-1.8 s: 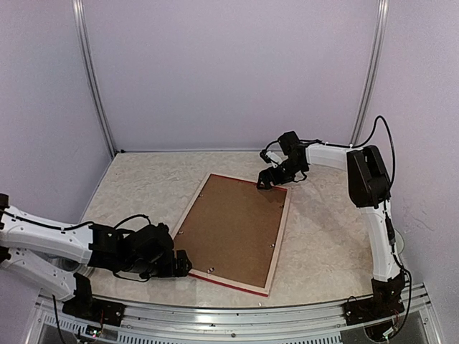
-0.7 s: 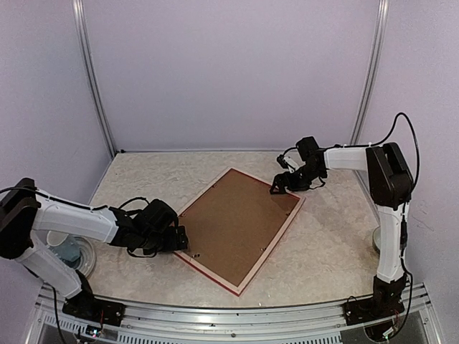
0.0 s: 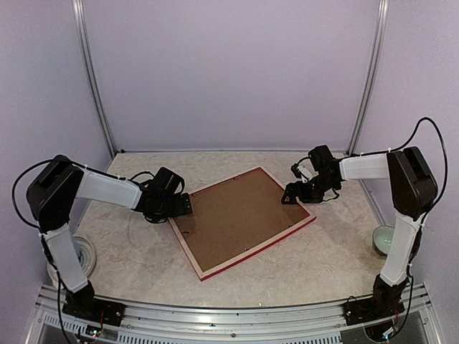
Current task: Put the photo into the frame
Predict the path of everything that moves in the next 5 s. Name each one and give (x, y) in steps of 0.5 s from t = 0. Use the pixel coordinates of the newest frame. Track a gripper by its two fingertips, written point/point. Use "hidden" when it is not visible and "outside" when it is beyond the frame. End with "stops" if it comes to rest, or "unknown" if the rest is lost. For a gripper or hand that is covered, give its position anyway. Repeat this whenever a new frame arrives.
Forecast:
robot's left gripper: (165, 214)/(190, 207) (174, 196)/(197, 187) (167, 201)/(189, 191) (173, 210)/(195, 200) (175, 207)/(196, 196) (171, 204)/(191, 193) (173, 206)/(194, 196) (175, 206)/(194, 196) (173, 206)/(193, 197) (171, 211)/(187, 204) (172, 211)/(186, 205)
robot's right gripper: (282, 202)/(300, 202) (286, 207)/(305, 207) (285, 203)/(304, 204) (285, 211)/(304, 213) (276, 221)/(294, 221) (279, 216)/(299, 216) (291, 212)/(312, 215) (289, 225)/(308, 227) (289, 225)/(308, 226) stops

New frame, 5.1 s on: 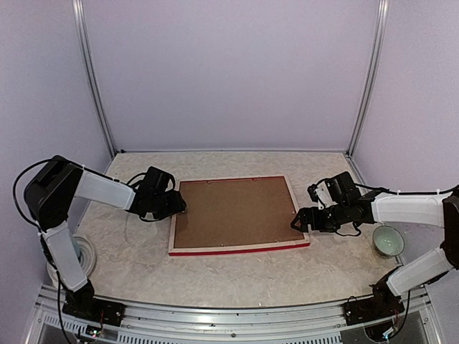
robot's left gripper: (172, 211)/(185, 205) (173, 211)/(185, 206) (173, 212)/(184, 208) (173, 212)/(183, 208) stops

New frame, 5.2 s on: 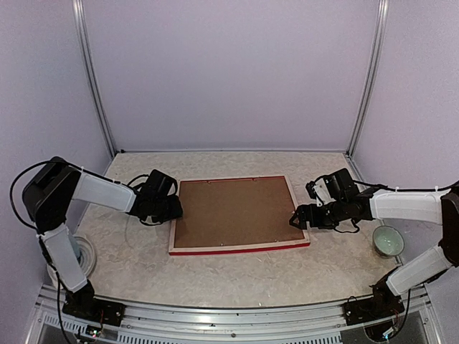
robot's left gripper: (173, 214)/(181, 211) (174, 212)/(181, 210) (175, 211)/(180, 210) (172, 213)/(180, 210) (174, 211)/(182, 208) (175, 210)/(181, 209) (163, 207)/(189, 202) (195, 193)/(223, 203) (240, 219)/(254, 247) (236, 235)/(244, 260) (237, 237)/(241, 252)
robot's right gripper: (290, 223)/(310, 223) (290, 222)/(310, 223) (290, 222)/(310, 223) (290, 222)/(311, 223) (290, 222)/(311, 223) (290, 223)/(311, 223) (294, 213)/(316, 213) (301, 211)/(324, 211) (305, 208)/(328, 208) (304, 212)/(325, 213) (302, 215)/(321, 216)

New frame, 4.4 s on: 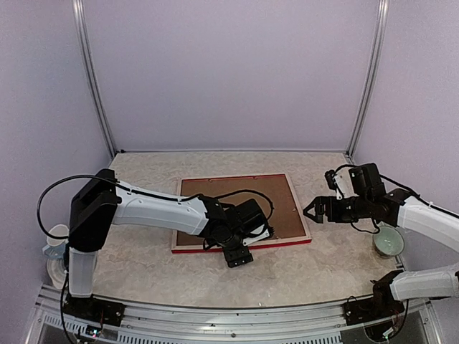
robot's left gripper: (236, 236)/(244, 261) (236, 237)/(241, 253) (241, 244)/(242, 249) (240, 244)/(241, 249) (238, 241)/(239, 246) (239, 242)/(240, 246) (239, 242)/(240, 246) (237, 228)/(242, 244) (236, 221)/(244, 245) (235, 226)/(242, 249) (233, 233)/(239, 254)
robot's right gripper: (305, 212)/(326, 213) (302, 214)/(322, 215) (302, 217)/(322, 221) (303, 221)/(322, 229) (303, 223)/(319, 234) (295, 223)/(307, 237) (294, 228)/(298, 238) (294, 226)/(295, 234) (296, 216)/(298, 226) (307, 205)/(316, 217) (306, 211)/(317, 224)

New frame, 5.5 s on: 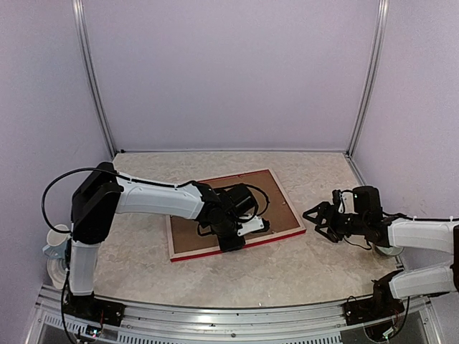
red picture frame with cat photo: (229, 211) (229, 211) (229, 213) (231, 214) (231, 214) (230, 215) (233, 212) (237, 208) (239, 207) (237, 205) (236, 203)
robot's left gripper: (237, 241)/(239, 249) (238, 244)/(239, 247) (237, 245)/(238, 248) (239, 244)/(240, 248) (239, 244)/(240, 248) (237, 246)/(238, 250) (239, 222)/(247, 252) (244, 220)/(252, 250) (249, 213)/(258, 240) (249, 217)/(255, 238) (245, 220)/(247, 227)
robot's right gripper: (304, 214)/(316, 228) (302, 218)/(316, 232) (300, 219)/(313, 235) (295, 220)/(304, 236) (295, 223)/(297, 236) (295, 232)/(295, 238) (298, 222)/(297, 226) (306, 202)/(307, 207) (306, 208)/(307, 214) (300, 200)/(301, 206) (300, 199)/(301, 205)

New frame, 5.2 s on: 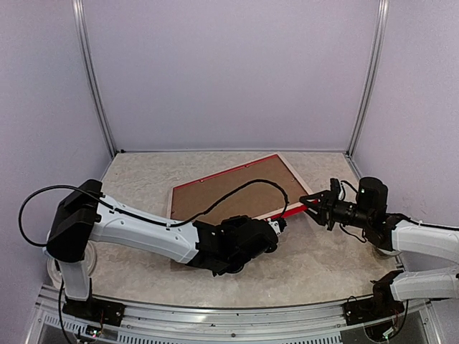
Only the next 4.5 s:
red picture frame with cat photo: (236, 202) (235, 195) (234, 187) (228, 178) (223, 169) (213, 160) (199, 151) (205, 162) (214, 182) (220, 197)
robot's left gripper: (245, 219)/(247, 226) (242, 217)/(245, 224) (240, 199)/(244, 206) (241, 169)/(246, 176) (236, 152)/(242, 158) (218, 131)/(225, 135) (188, 120)/(194, 120) (183, 131)/(189, 129) (186, 149)/(190, 146) (184, 165)/(189, 161)
robot's right gripper: (300, 199)/(301, 205) (299, 182)/(301, 204) (309, 163)/(315, 180) (316, 162)/(326, 177) (315, 166)/(325, 181) (312, 171)/(323, 186) (311, 172)/(322, 187) (307, 177)/(318, 192) (301, 185)/(314, 200) (293, 196)/(306, 210)

